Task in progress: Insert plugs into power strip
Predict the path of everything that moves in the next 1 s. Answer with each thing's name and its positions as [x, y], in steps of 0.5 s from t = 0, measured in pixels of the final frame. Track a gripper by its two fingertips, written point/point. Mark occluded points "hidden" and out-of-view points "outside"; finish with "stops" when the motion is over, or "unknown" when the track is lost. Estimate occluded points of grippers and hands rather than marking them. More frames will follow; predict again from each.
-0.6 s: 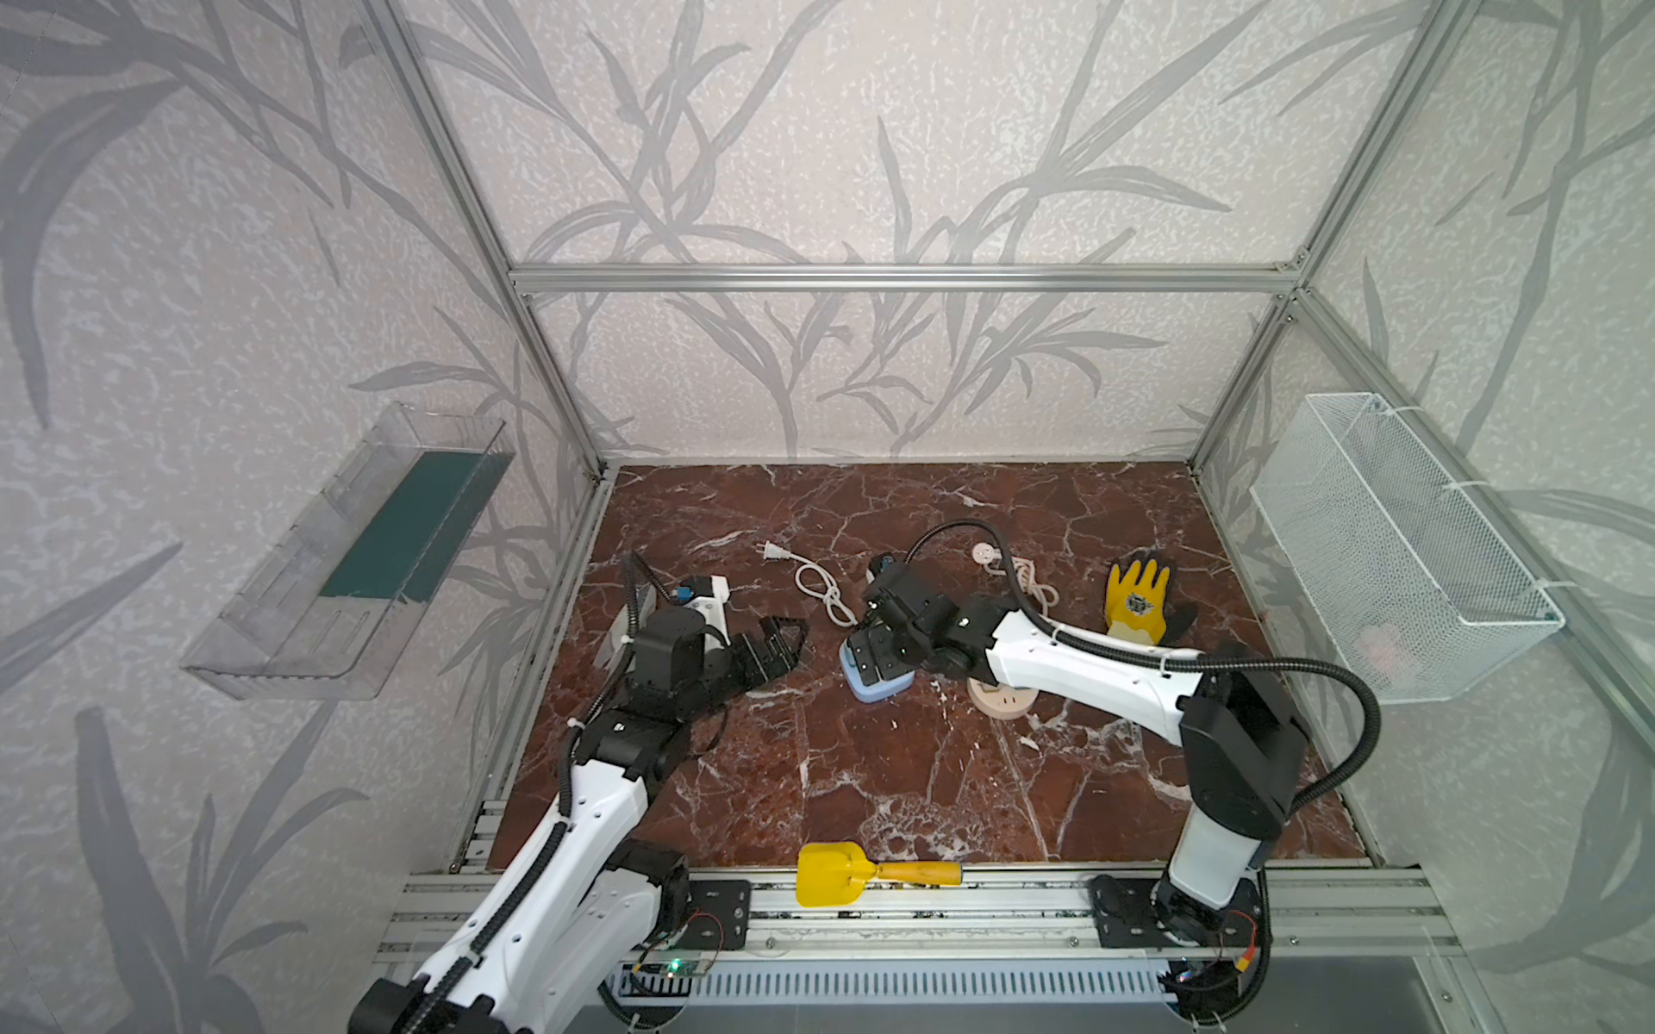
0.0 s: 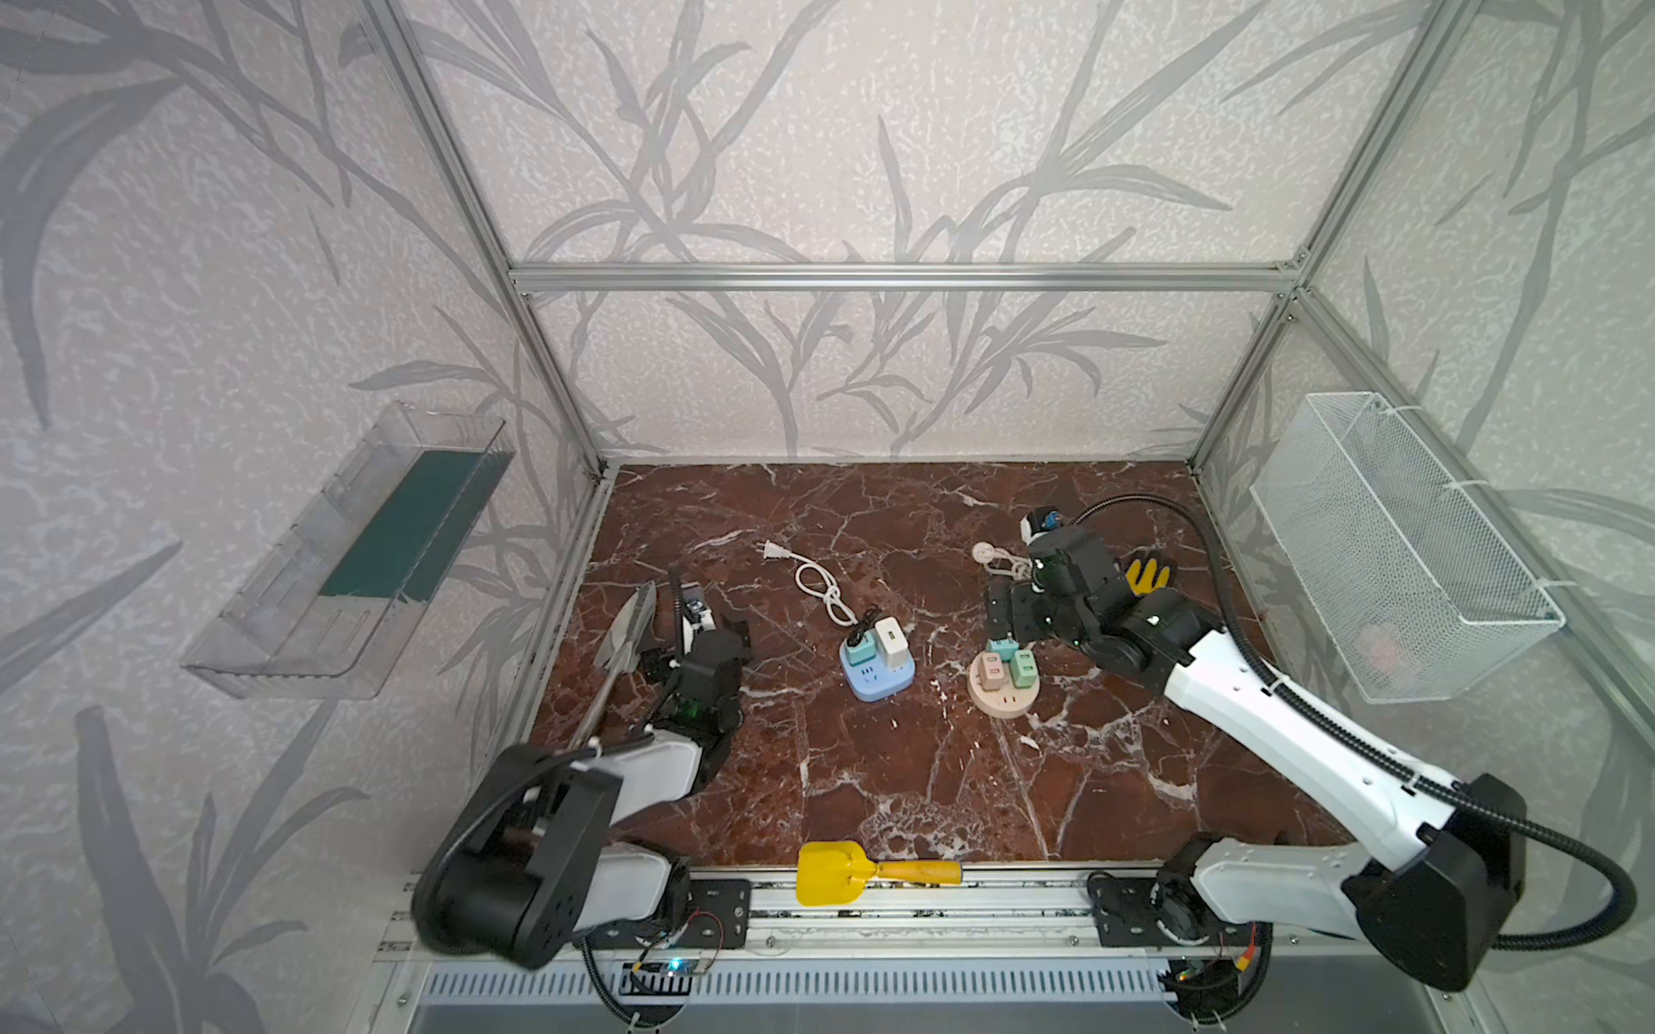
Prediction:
robot's left gripper: [652, 628]/[718, 613] [586, 597]/[654, 570] [635, 613]/[699, 599]
robot's right gripper: [987, 599]/[1056, 590] [1009, 615]/[1080, 604] [1048, 624]/[1117, 611]

